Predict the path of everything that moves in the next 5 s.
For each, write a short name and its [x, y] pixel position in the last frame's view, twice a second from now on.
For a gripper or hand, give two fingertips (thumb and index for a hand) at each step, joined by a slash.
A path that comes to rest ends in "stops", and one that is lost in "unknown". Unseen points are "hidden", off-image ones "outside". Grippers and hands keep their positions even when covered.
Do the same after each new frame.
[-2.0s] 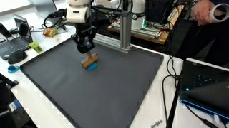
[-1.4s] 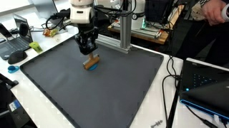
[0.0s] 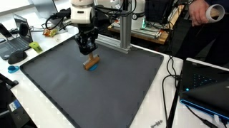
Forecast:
wooden roller with black grip block: [91, 57] [86, 54] [86, 45] [86, 34] [88, 32] [90, 34] [90, 38] [91, 42] [93, 45] [89, 50] [89, 53]
human hand: [208, 16]/[205, 23] [209, 7]/[206, 12] outside outside outside outside outside outside outside outside outside
gripper: [87, 50]/[93, 47] [82, 49]/[88, 46] [82, 43]/[88, 40] [78, 24]/[86, 22] [81, 22]/[89, 21] [84, 22]/[90, 23] [83, 26]/[88, 28] [89, 31]/[92, 34] [88, 33]/[91, 36] [85, 38]/[86, 42] [87, 41]/[87, 45]

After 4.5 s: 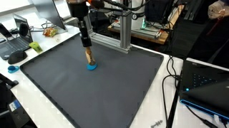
wooden roller with black grip block: [88, 51] [89, 54] [90, 56] [91, 58] [90, 59] [89, 59] [88, 59] [87, 59] [86, 60] [85, 60] [84, 60]
gripper: [85, 38]/[86, 42] [87, 41]/[88, 45] [88, 43]/[88, 48] [89, 46]/[88, 50] [88, 46]/[88, 51] [87, 46]/[87, 51] [87, 46]/[86, 51] [86, 46]/[85, 51] [84, 47]/[84, 52] [83, 47]/[82, 52] [83, 48]/[82, 52]

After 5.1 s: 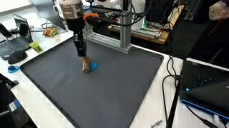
wooden roller with black grip block: [84, 60] [88, 59] [92, 59] [96, 58] [98, 56] [101, 40] [103, 25] [106, 22] [109, 21] [111, 20] [113, 19]
gripper: [83, 48]/[82, 52] [84, 47]/[84, 51] [88, 46]/[88, 51] [91, 47]/[92, 51] [94, 45]/[95, 49] [95, 27]/[98, 30] [99, 12]/[105, 14] [102, 11]/[109, 13] [104, 10]/[110, 11] [107, 9]/[113, 10] [109, 9]/[114, 10]

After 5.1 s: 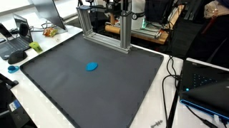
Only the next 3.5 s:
gripper: [109, 9]/[115, 10] [110, 8]/[117, 9] [109, 6]/[121, 7] [107, 4]/[118, 7] [103, 1]/[113, 4] outside outside [86, 1]/[101, 5]

